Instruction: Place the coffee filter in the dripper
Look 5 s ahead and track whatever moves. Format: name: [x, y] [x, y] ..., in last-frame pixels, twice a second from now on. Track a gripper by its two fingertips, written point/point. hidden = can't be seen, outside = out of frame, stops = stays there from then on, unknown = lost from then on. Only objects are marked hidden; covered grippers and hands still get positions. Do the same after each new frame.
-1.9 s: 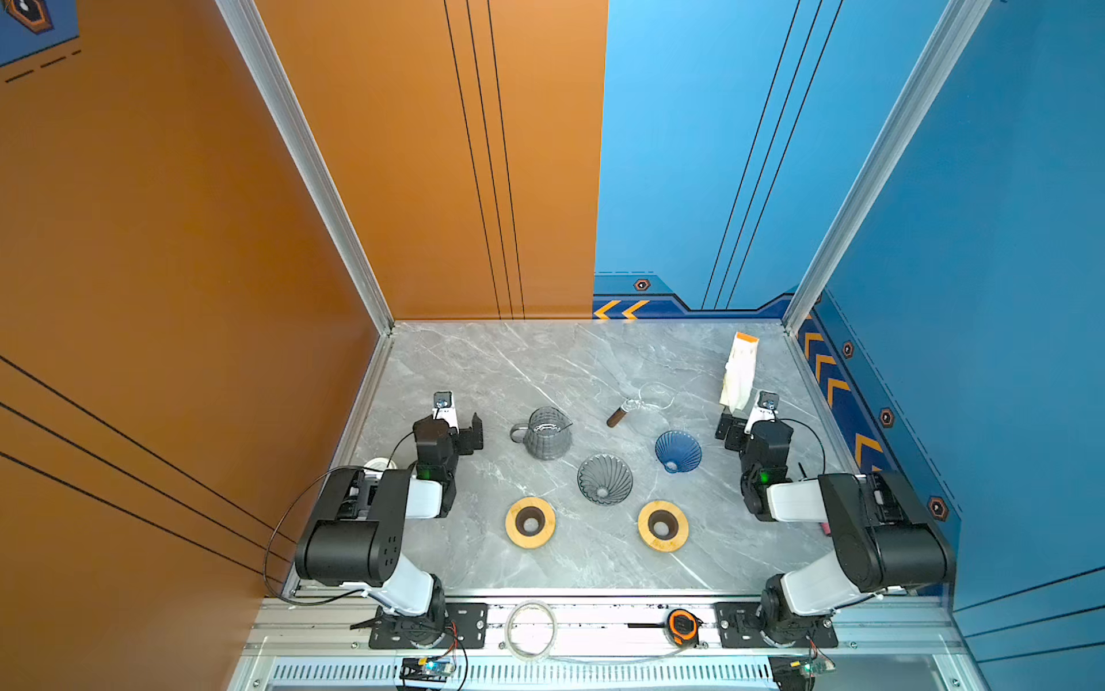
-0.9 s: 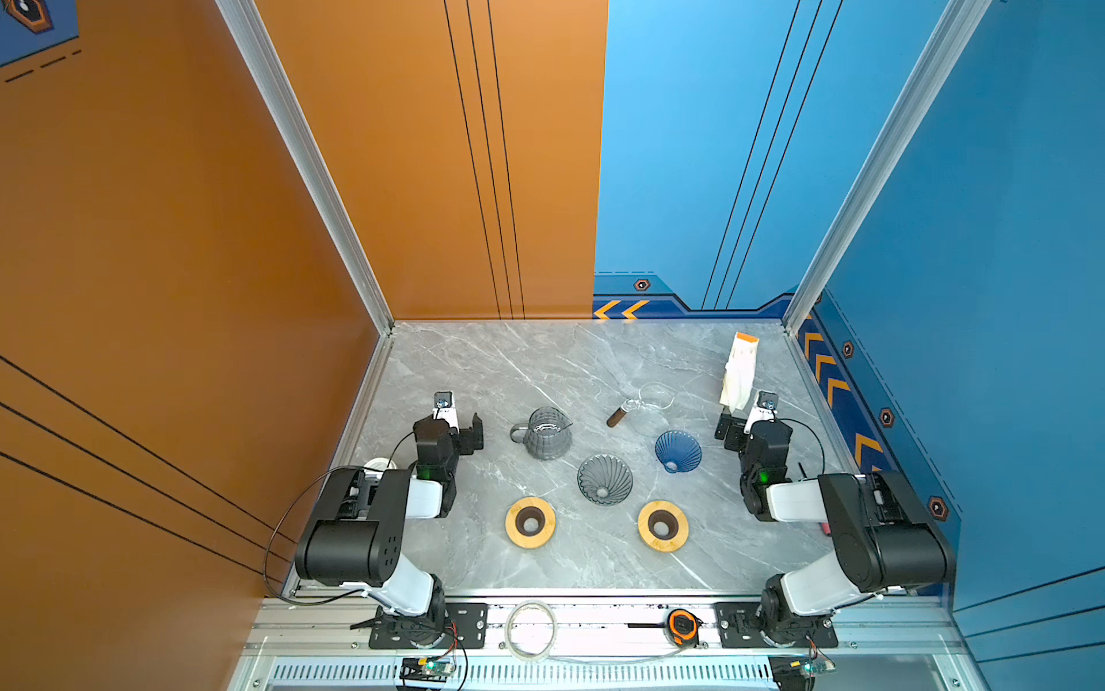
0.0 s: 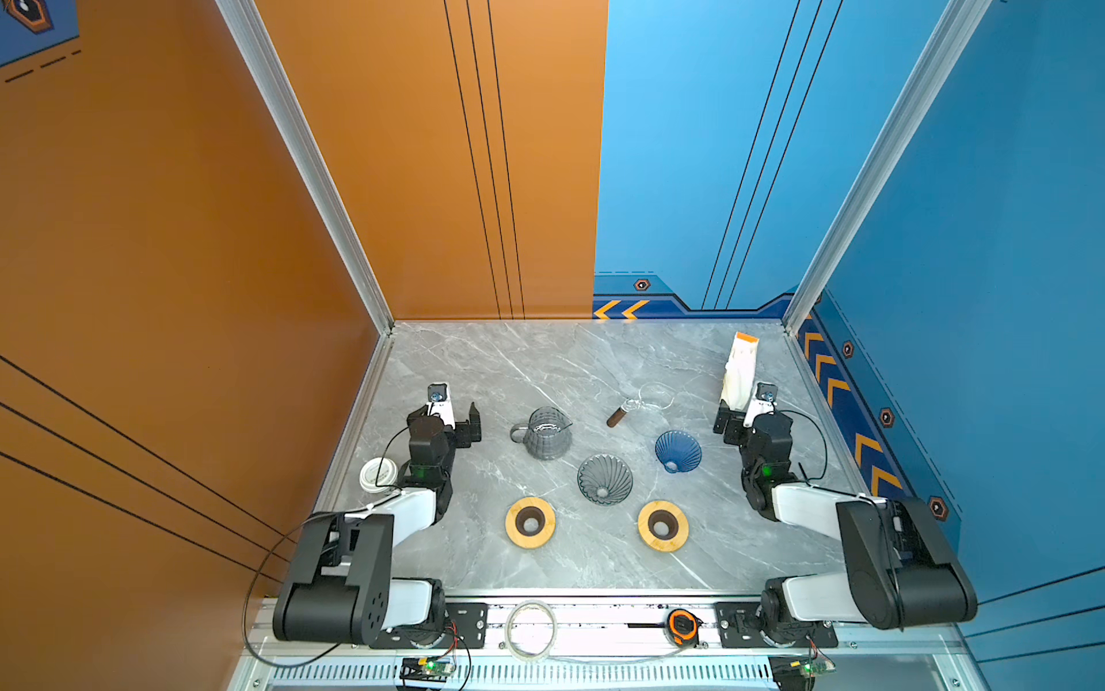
wooden dripper holder ring: [530, 522] [530, 522] [530, 522] [530, 522] [530, 522] [530, 522] [531, 522] [533, 520] [532, 515] [526, 516] [523, 490]
robot's left gripper: [429, 406]/[473, 405] [423, 388]/[469, 386] [435, 422]/[480, 415] [473, 488]/[511, 472] [486, 529]/[519, 509] [503, 534]/[525, 515] [515, 529]/[531, 514] [517, 526]/[528, 516] [519, 517]/[526, 510] [515, 516]/[520, 510] [512, 490]/[517, 486]
robot's right gripper: [725, 402]/[769, 409] [722, 375]/[769, 381] [695, 387]/[740, 384] [656, 442]/[696, 426] [646, 466]/[685, 450] [641, 462]/[679, 447] [638, 461]/[676, 446] [631, 457]/[668, 443] [629, 454]/[667, 440] stops

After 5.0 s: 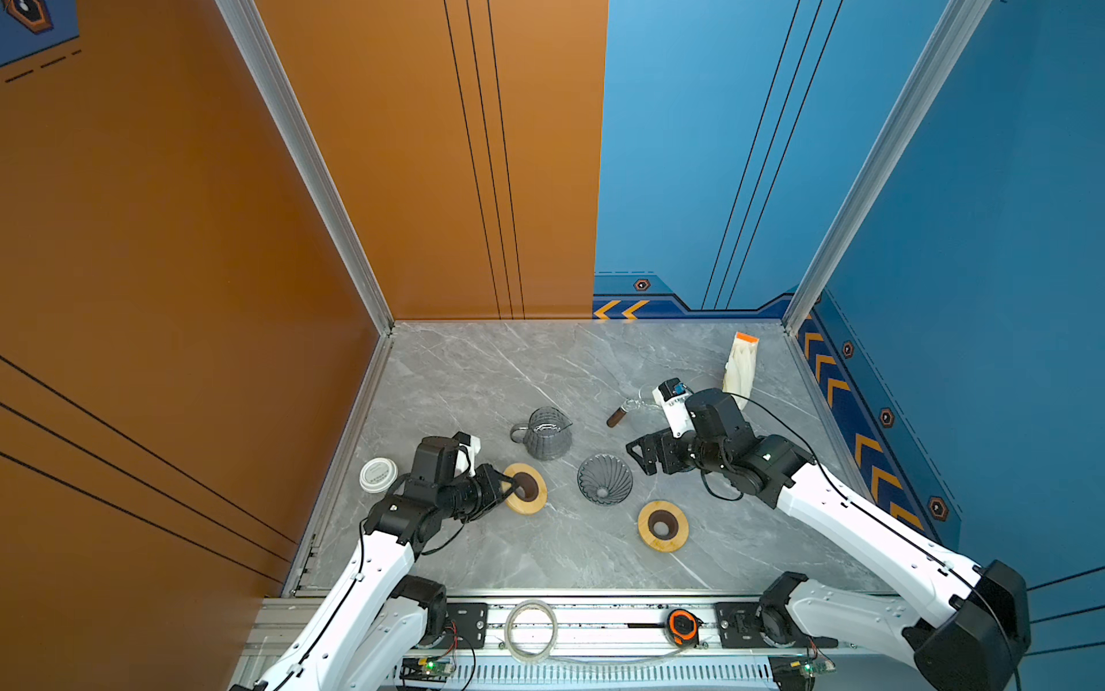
wooden dripper holder ring: [523, 487] [535, 442] [549, 411] stops
robot's left gripper: [512, 487]/[517, 483] [524, 440]/[529, 437] [540, 407]/[544, 404] [541, 408]/[545, 405] [541, 412]/[545, 409] [540, 411]/[544, 408] [535, 412]/[540, 407] [534, 417]/[540, 410] [526, 417]/[533, 410] [517, 414]/[530, 405] [521, 416]/[541, 410]

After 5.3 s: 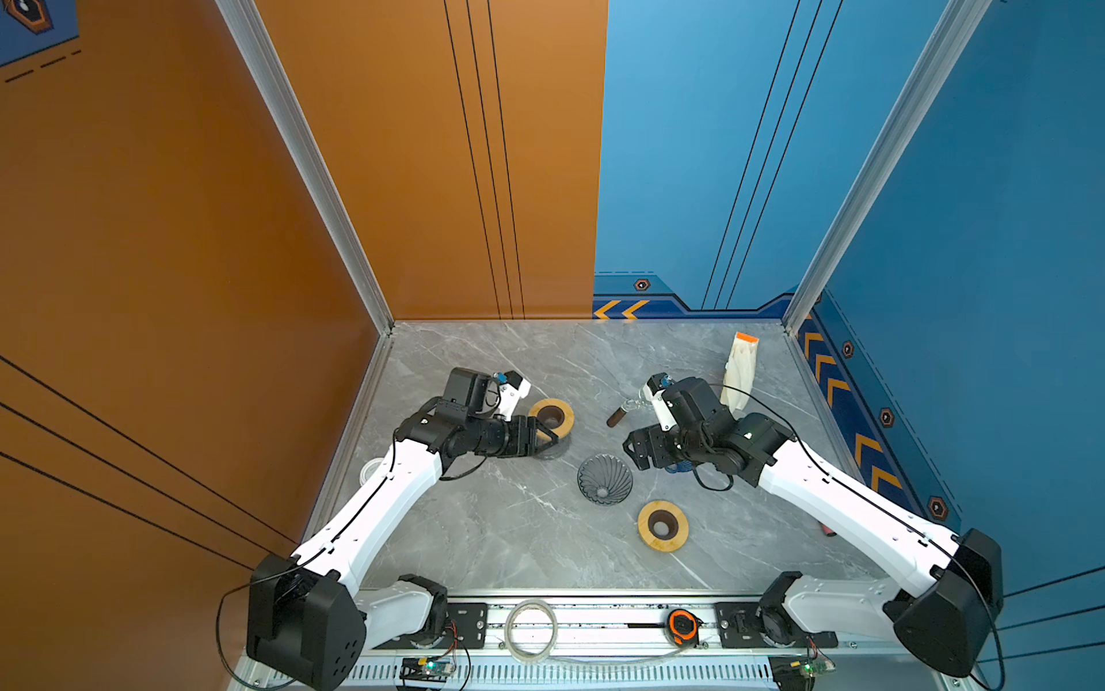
gray ribbed glass dripper: [604, 480] [605, 480] [606, 480] [606, 480] [606, 480] [606, 480] [607, 480] [608, 480] [597, 446] [558, 416] [550, 412]
robot's left gripper: [537, 443]/[557, 441] [559, 487]/[580, 489] [576, 478]/[596, 479] [580, 482]/[595, 482] [584, 481]/[593, 481] [585, 481]/[591, 481] [586, 481]/[590, 481] [588, 478]/[591, 478] [576, 445]/[579, 445] [538, 421]/[540, 420] [531, 415]/[534, 414]
robot's right gripper: [627, 446]/[667, 434] [635, 475]/[676, 460] [644, 479]/[685, 465] [651, 474]/[692, 462] [651, 469]/[692, 458] [651, 468]/[693, 458] [651, 467]/[692, 457] [649, 461]/[690, 450] [636, 437]/[677, 423] [613, 433]/[652, 415] [605, 426]/[644, 408]

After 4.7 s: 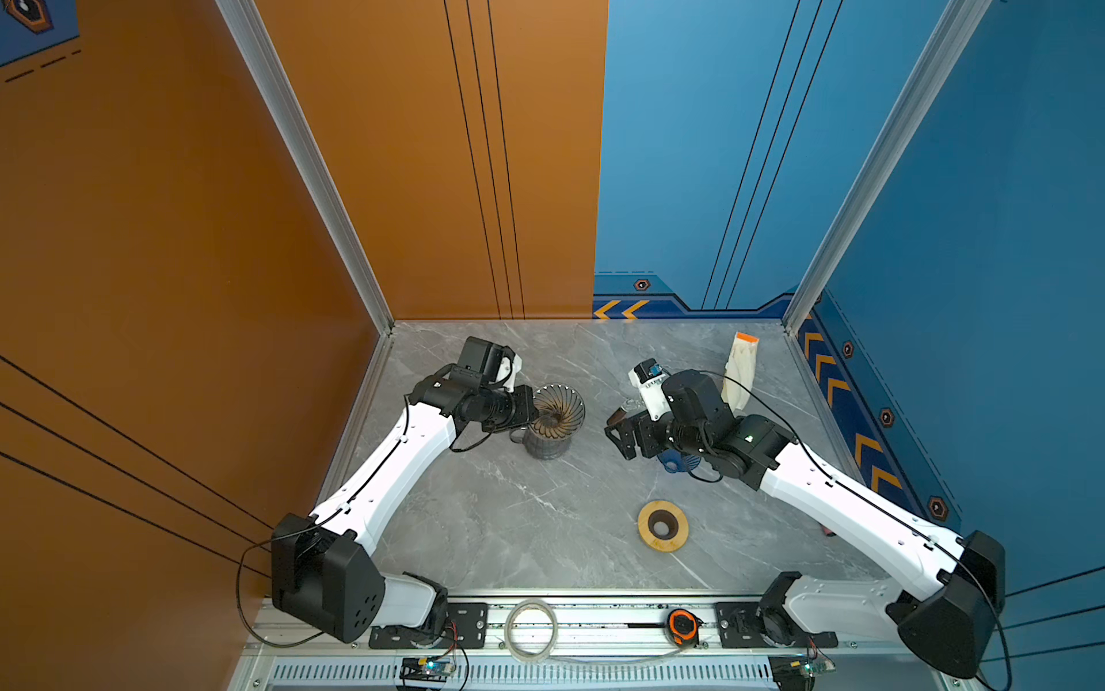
robot's right gripper: [609, 430]/[648, 412] [603, 427]/[642, 409] [590, 408]/[629, 392] [571, 395]/[602, 386] [567, 395]/[586, 392] [563, 394]/[576, 392] [562, 395]/[571, 394] stops

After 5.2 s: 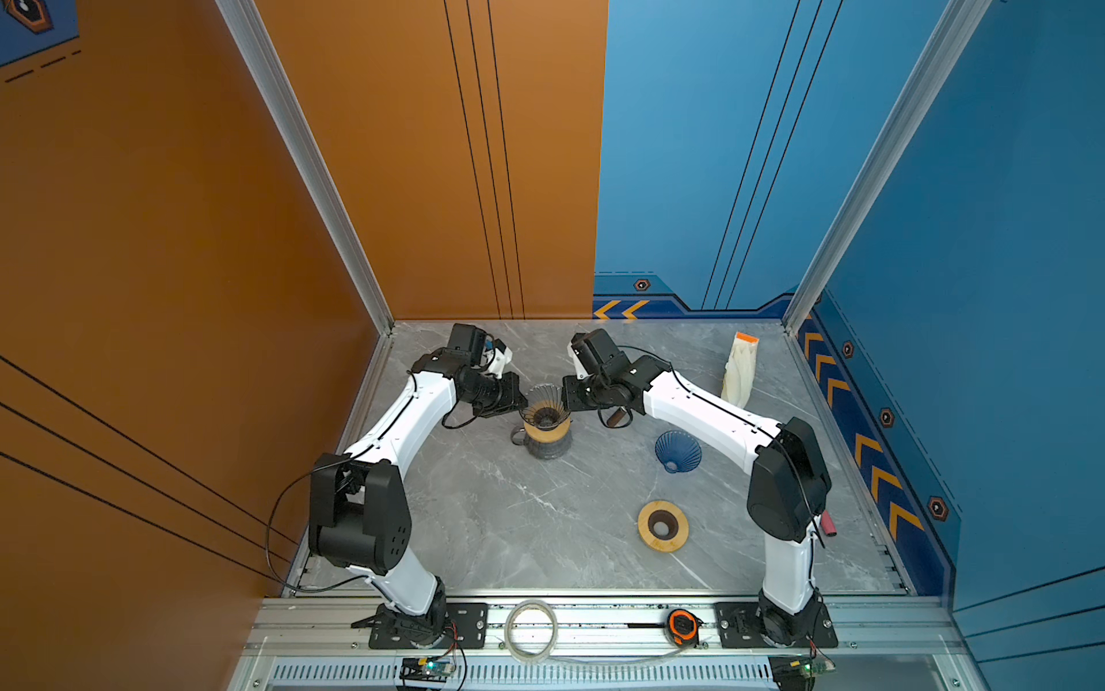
robot's left gripper: [525, 406]/[528, 405] [518, 406]/[530, 402] [510, 388]/[536, 382] [525, 373]/[563, 375] [557, 375]/[596, 387] [580, 375]/[618, 387] stops
robot's right gripper: [565, 398]/[567, 398] [556, 403]/[570, 402] [559, 393]/[578, 392] [614, 368]/[633, 367] [709, 387]/[723, 390] [743, 404]/[753, 407] [735, 409]/[742, 411] [738, 406]/[744, 408] [735, 401]/[740, 403] stops

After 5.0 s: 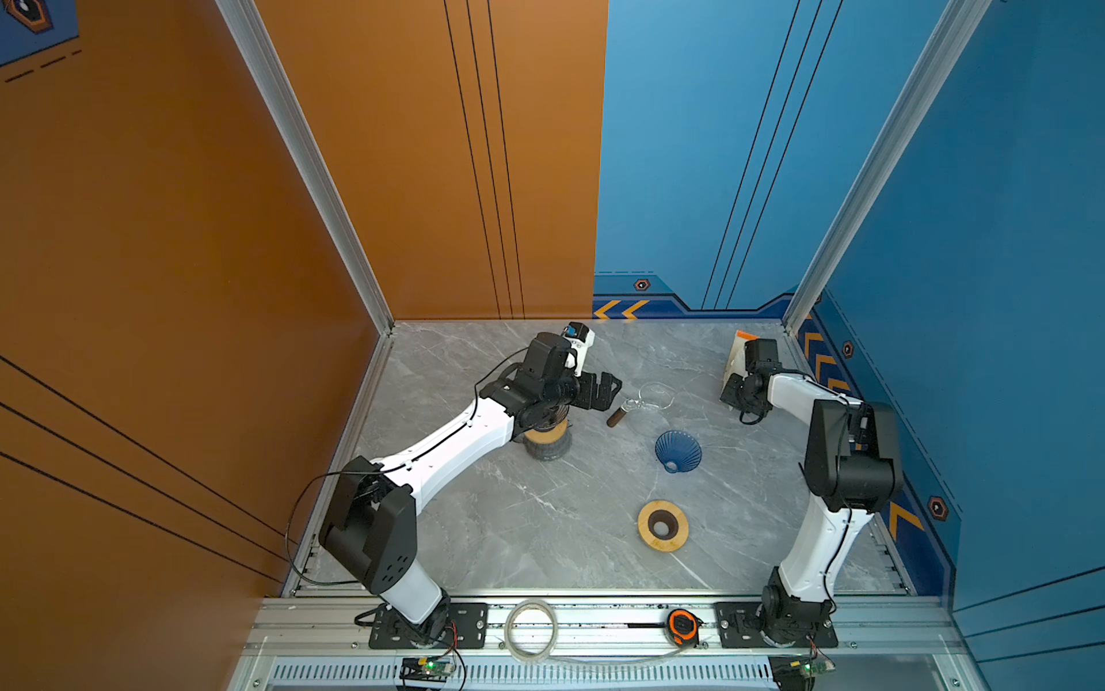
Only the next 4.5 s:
white paper coffee filter: hidden [732, 389] [734, 395] [735, 404] [733, 411] [728, 407] [715, 392] [665, 370] [607, 363] [560, 366]
robot's left gripper: [582, 375]/[620, 384] [582, 377]/[620, 386] [583, 377]/[620, 386] [584, 374]/[622, 383] [585, 374]/[622, 383] [585, 376]/[623, 385] [586, 376]/[623, 385] [566, 365]/[604, 369] [516, 374]/[555, 372] [485, 390]/[525, 383]
robot's right gripper: [736, 400]/[737, 400] [741, 395]/[741, 395] [743, 398]/[744, 398] [745, 397]/[746, 397] [745, 401]/[746, 402] [743, 395]/[743, 395] [727, 378]/[728, 378] [678, 353]/[679, 353] [618, 349]/[619, 349] [571, 354]/[571, 354]

